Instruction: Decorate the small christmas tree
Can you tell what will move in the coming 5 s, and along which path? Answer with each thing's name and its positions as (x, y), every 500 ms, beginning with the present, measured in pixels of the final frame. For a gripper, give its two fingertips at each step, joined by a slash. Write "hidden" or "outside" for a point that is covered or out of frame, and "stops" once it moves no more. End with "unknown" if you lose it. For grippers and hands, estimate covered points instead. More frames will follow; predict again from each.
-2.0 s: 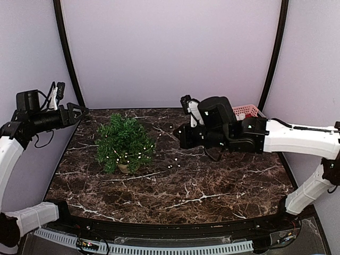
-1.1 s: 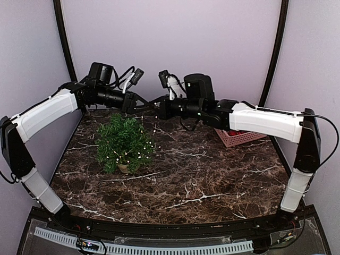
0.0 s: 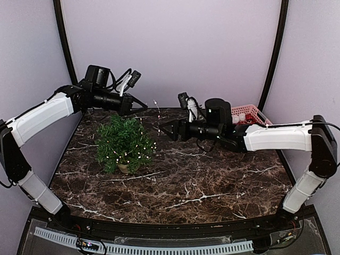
fairy light string: (138, 145) (137, 144) (135, 140) (131, 139) (127, 141) (126, 142) (125, 142) (125, 143) (128, 144) (132, 144) (135, 142)
robot's left gripper: (146, 108)/(147, 108) (146, 108)/(147, 108) (137, 104)/(137, 104) (132, 104)/(135, 104) (100, 95)/(113, 94) (104, 94)/(111, 88) (118, 100)/(121, 95) (119, 99)/(119, 99) (114, 93)/(114, 93) (107, 97)/(111, 92) (105, 96)/(110, 93)
robot's right gripper: (160, 127)/(171, 123) (151, 143)/(157, 140) (151, 122)/(151, 122) (139, 107)/(139, 107) (124, 106)/(124, 106) (110, 109)/(110, 109) (106, 110)/(106, 110) (110, 116)/(113, 116) (120, 127)/(130, 122) (131, 117)/(143, 113) (159, 133)/(172, 136)

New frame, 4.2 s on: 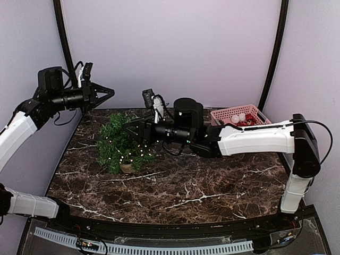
fairy light string: (129, 145) (133, 143) (135, 142) (133, 141) (127, 138) (124, 139) stops
robot's left gripper: (113, 93)/(114, 93) (103, 94)/(109, 91) (105, 96)/(110, 94) (105, 98)/(111, 96) (118, 99)/(122, 96) (123, 101)/(127, 95) (127, 106)/(130, 102) (127, 104)/(128, 104) (125, 98)/(125, 98) (120, 96)/(121, 95) (118, 94)/(119, 94)
robot's right gripper: (123, 127)/(132, 122) (151, 108)/(165, 108) (155, 140)/(166, 143) (151, 138)/(151, 138) (135, 100)/(135, 101) (129, 114)/(130, 114) (126, 113)/(126, 112) (125, 116)/(133, 115) (117, 118)/(131, 119) (110, 115)/(121, 117) (117, 113)/(121, 114)

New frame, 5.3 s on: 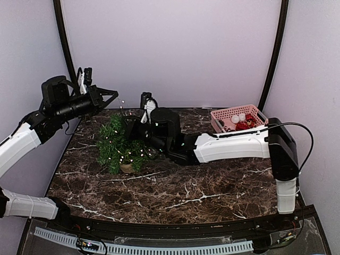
fairy light string: (125, 141) (124, 141) (123, 143) (121, 147) (121, 148) (121, 149) (122, 149) (123, 147) (125, 146) stops
robot's left gripper: (116, 94)/(116, 94) (114, 101)/(114, 101) (106, 105)/(106, 105) (100, 114)/(101, 114) (98, 122)/(98, 122) (97, 123)/(97, 123) (97, 124)/(97, 124) (98, 130)/(99, 130) (105, 131)/(106, 131) (97, 128)/(102, 127) (94, 122)/(101, 122)
robot's right gripper: (123, 118)/(123, 119) (119, 112)/(119, 112) (103, 127)/(103, 127) (96, 138)/(97, 138) (98, 146)/(99, 146) (99, 150)/(99, 150) (100, 154)/(101, 154) (110, 157)/(110, 157) (117, 141)/(118, 141) (124, 134)/(124, 134) (130, 123)/(130, 123)

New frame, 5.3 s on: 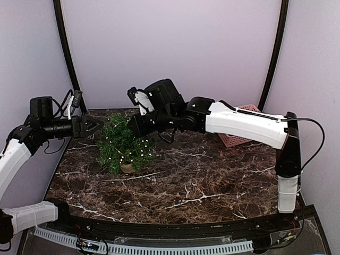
robot's left gripper: (96, 123)/(103, 124) (98, 127)/(103, 127) (101, 128)/(102, 128) (101, 129)/(101, 129) (97, 128)/(100, 128) (93, 128)/(99, 127) (93, 145)/(98, 145) (107, 156)/(112, 157) (109, 154)/(113, 155) (111, 152)/(112, 152) (110, 151)/(110, 151)
robot's right gripper: (129, 126)/(129, 126) (131, 130)/(131, 130) (133, 137)/(133, 137) (129, 135)/(131, 135) (131, 132)/(143, 130) (140, 140)/(155, 137) (124, 154)/(136, 147) (127, 152)/(138, 147) (135, 150)/(145, 145) (137, 151)/(147, 147) (124, 154)/(132, 148)

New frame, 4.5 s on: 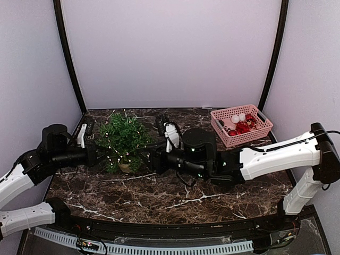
robot's left gripper: (111, 151)/(111, 151) (110, 151)/(110, 150) (111, 149)/(111, 149) (109, 150)/(111, 148) (91, 130)/(102, 127) (97, 133)/(102, 132) (99, 132)/(99, 132) (100, 132)/(100, 131) stops
robot's right gripper: (137, 151)/(147, 147) (122, 155)/(131, 149) (112, 163)/(117, 158) (113, 161)/(113, 161) (123, 161)/(123, 161) (132, 162)/(132, 162) (142, 145)/(142, 145) (139, 155)/(139, 155) (139, 150)/(139, 150) (139, 146)/(139, 146) (136, 150)/(136, 150)

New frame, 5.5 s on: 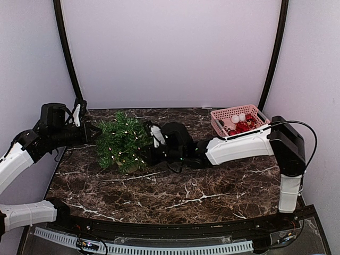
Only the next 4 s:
robot's left gripper: (101, 131)/(101, 131) (94, 132)/(101, 131) (82, 142)/(94, 137) (95, 175)/(103, 167) (103, 176)/(108, 171) (85, 170)/(91, 162) (96, 174)/(101, 167) (108, 170)/(113, 165) (116, 159)/(120, 155)
robot's right gripper: (138, 153)/(142, 151) (146, 147)/(158, 142) (166, 139)/(182, 139) (173, 146)/(186, 149) (164, 156)/(174, 158) (163, 154)/(172, 156) (159, 154)/(166, 156) (150, 157)/(157, 159) (144, 156)/(152, 158)

